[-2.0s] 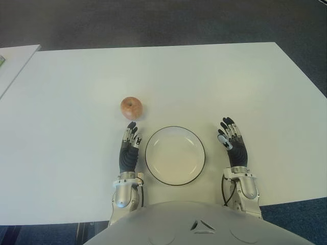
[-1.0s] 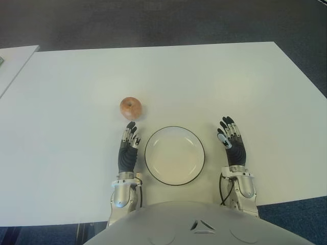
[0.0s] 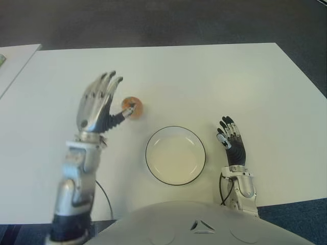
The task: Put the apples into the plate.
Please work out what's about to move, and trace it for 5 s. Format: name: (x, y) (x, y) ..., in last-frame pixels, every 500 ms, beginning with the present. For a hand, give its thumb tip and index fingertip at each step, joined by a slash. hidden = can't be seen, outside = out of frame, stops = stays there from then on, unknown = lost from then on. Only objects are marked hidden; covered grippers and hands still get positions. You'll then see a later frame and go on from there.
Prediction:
left robot hand: (134, 105)/(122, 78) (142, 91)/(138, 60) (139, 95)/(139, 67) (145, 103)/(146, 81) (144, 104)/(147, 85) (144, 104)/(149, 90) (146, 108)/(150, 93) (149, 113)/(151, 96) (150, 114)/(149, 96) (150, 112)/(147, 95) (150, 112)/(146, 95)
right robot hand: (218, 134)/(227, 117) (215, 131)/(224, 113) (217, 131)/(226, 113) (217, 131)/(226, 112) (217, 130)/(226, 112) (217, 130)/(227, 112) (217, 129)/(227, 111) (217, 128)/(227, 111) (217, 127)/(227, 110) stops

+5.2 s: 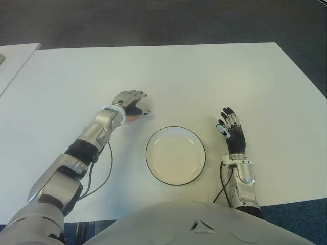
left robot hand: (150, 112)/(146, 95) (150, 109)/(146, 91) (149, 106)/(145, 87) (149, 104)/(145, 85) (148, 106)/(144, 88) (147, 108)/(144, 90) (146, 112)/(142, 94) (144, 116)/(140, 98) (143, 115)/(139, 97) (143, 114)/(138, 95) (143, 113)/(137, 91)

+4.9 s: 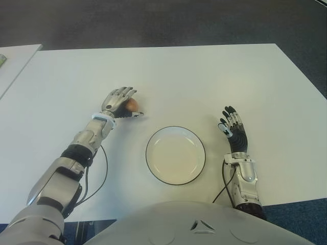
red apple: (128, 107) (129, 106) (129, 105) (129, 105) (128, 104) (128, 104) (133, 106) (138, 103) (143, 96) (159, 112) (174, 128)
left robot hand: (143, 113)/(136, 91) (145, 113)/(138, 90) (146, 113)/(137, 93) (146, 112)/(136, 96) (146, 109)/(134, 95) (146, 110)/(135, 96) (151, 114)/(141, 99) (156, 114)/(147, 96) (162, 110)/(154, 87) (176, 128)/(170, 103) (190, 145)/(187, 118)
right robot hand: (219, 124)/(229, 107) (225, 125)/(234, 107) (228, 125)/(237, 107) (231, 126)/(239, 108) (232, 125)/(240, 108) stops

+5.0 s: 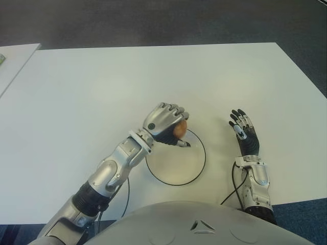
red apple: (174, 128) (179, 145) (177, 151) (176, 155) (177, 154) (177, 154) (175, 152) (174, 151) (172, 150) (169, 149) hidden
left robot hand: (190, 145)/(187, 118) (194, 164)/(193, 135) (191, 171)/(190, 142) (191, 175)/(190, 147) (193, 174)/(190, 145) (194, 172)/(190, 143) (194, 170)/(187, 142) (194, 169)/(195, 131) (193, 168)/(195, 128) stops

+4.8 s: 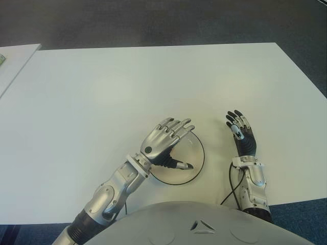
left robot hand: (193, 167)/(194, 127) (193, 168)/(194, 127) (186, 158)/(182, 120) (164, 135)/(151, 111) (148, 127)/(135, 112) (143, 131)/(135, 117) (145, 134)/(137, 119) (147, 134)/(139, 118) (147, 137)/(139, 120) (146, 141)/(139, 124) (148, 140)/(142, 122)
right robot hand: (232, 126)/(235, 111) (231, 126)/(235, 111) (229, 126)/(234, 111) (227, 126)/(233, 110) (223, 127)/(231, 109) (217, 130)/(226, 110) (214, 131)/(223, 111) (214, 131)/(222, 112) (214, 132)/(223, 112) (214, 133)/(224, 113) (211, 134)/(221, 112)

